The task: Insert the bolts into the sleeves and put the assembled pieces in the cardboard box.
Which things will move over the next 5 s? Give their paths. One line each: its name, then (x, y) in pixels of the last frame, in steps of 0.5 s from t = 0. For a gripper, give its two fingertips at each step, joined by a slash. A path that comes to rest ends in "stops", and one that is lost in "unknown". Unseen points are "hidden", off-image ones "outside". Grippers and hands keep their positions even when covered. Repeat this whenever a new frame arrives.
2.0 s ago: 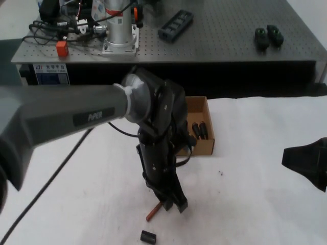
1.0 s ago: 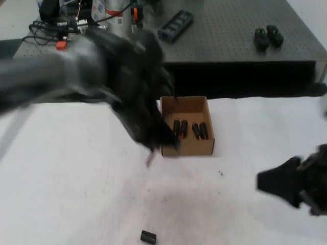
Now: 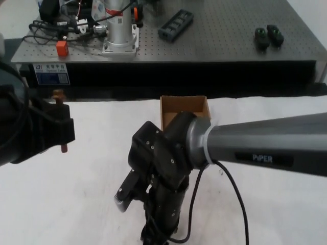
copper-colored bolt: (61, 120) (62, 126) (103, 108) (131, 108) (158, 109) (159, 110) (160, 109) (163, 124) (185, 101) (181, 126) (184, 136)
black cylindrical sleeve: (148, 237) hidden (152, 220) (158, 189) (164, 158) (164, 152) (165, 137) (165, 129) (184, 92) hidden (183, 135)
left gripper: (73, 132)/(69, 116) (74, 136)/(69, 121) (109, 104)/(106, 99) (135, 105)/(133, 99) (162, 105)/(159, 100) (163, 106)/(160, 100) (164, 105)/(161, 99) (169, 112)/(167, 106) (155, 129)/(153, 125) (126, 174)/(127, 159) (83, 220)/(86, 199)
right gripper: (146, 244)/(151, 235) (147, 244)/(151, 241) (150, 226)/(152, 218) (154, 199)/(156, 191) (158, 173)/(160, 164) (157, 165)/(160, 158) (158, 150)/(161, 143) (158, 143)/(160, 137) (179, 106)/(181, 99) (169, 122)/(174, 112) (204, 154)/(200, 140)

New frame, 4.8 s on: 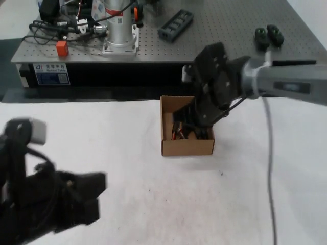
left gripper: (98, 211)/(105, 182) (60, 234)/(58, 226) outside outside outside outside outside outside outside outside outside
right gripper: (181, 132)/(174, 117) (238, 186)/(239, 175) (250, 218)/(253, 210) (260, 243)/(264, 238) (261, 243)/(265, 237) (263, 236)/(267, 230) (269, 216)/(274, 207) (270, 223)/(275, 214) (270, 230)/(275, 221) (271, 235)/(275, 225) outside

